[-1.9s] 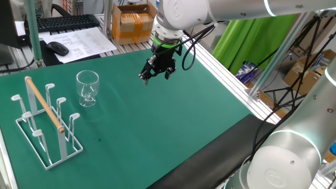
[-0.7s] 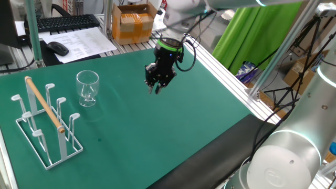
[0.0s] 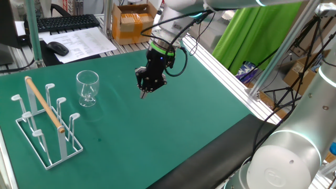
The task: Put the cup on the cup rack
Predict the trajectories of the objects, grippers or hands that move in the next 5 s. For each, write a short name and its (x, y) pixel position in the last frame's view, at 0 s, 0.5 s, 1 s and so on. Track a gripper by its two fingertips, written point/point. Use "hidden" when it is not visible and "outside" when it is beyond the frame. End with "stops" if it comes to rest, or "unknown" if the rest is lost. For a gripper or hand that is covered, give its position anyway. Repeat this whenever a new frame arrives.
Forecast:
gripper: (141, 98)/(141, 98) (140, 98)/(140, 98) (136, 98)/(136, 98) (131, 97)/(131, 97) (130, 97)/(130, 97) stops

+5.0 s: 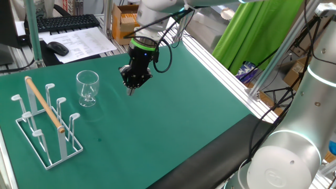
gripper: (128, 94)/(128, 94) (127, 94)/(127, 94) (121, 92)/(121, 92) (117, 91)/(117, 91) (110, 89)/(110, 89) (102, 89)/(107, 90) (99, 89)/(104, 90) (96, 90)/(102, 91) stops

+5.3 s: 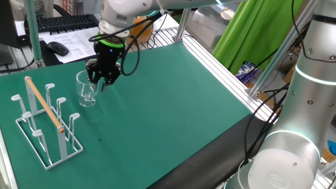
gripper: (95, 91)/(101, 91) (95, 91)/(101, 91) (95, 91)/(101, 91) (95, 90)/(101, 90) (95, 85)/(100, 85) (93, 83)/(99, 83) (91, 77)/(97, 78) (90, 76)/(101, 76) (92, 75)/(102, 75) (92, 76)/(102, 76) (94, 78)/(103, 79)

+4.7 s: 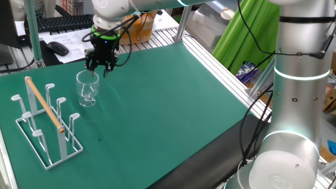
clear stemmed glass: (88, 88) (88, 88) (89, 87) (88, 84) (88, 84) (87, 88) (85, 90) (81, 94) (81, 96) stops
gripper: (93, 76)/(103, 77) (95, 80)/(104, 80) (96, 80)/(103, 80) (99, 80)/(100, 80) (99, 80)/(100, 80) (99, 85)/(100, 86) (95, 87)/(96, 88) (93, 91)/(95, 91) (94, 94)/(95, 94) (92, 94)/(93, 95) (92, 96)/(93, 96)

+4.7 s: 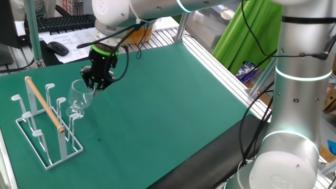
gripper: (92, 95)/(93, 96) (92, 96)/(93, 96) (92, 95)/(93, 96) (91, 93)/(93, 93) (88, 93)/(97, 94) (87, 87)/(102, 89) (89, 86)/(101, 88) (88, 86)/(101, 87) (89, 86)/(101, 88) (89, 86)/(101, 88) (91, 82)/(101, 83)

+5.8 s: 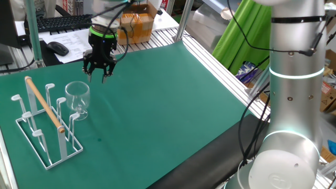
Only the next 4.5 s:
clear stemmed glass: (78, 99) (78, 100) (79, 100) (79, 100) (79, 100) (81, 98) (84, 97) (88, 97) (89, 96) (88, 93)
gripper: (91, 82)/(102, 83) (90, 83)/(100, 84) (88, 84)/(99, 85) (86, 89)/(97, 90) (85, 89)/(96, 90) (93, 90)/(98, 90) (95, 87)/(98, 87) (96, 86)/(101, 87) stops

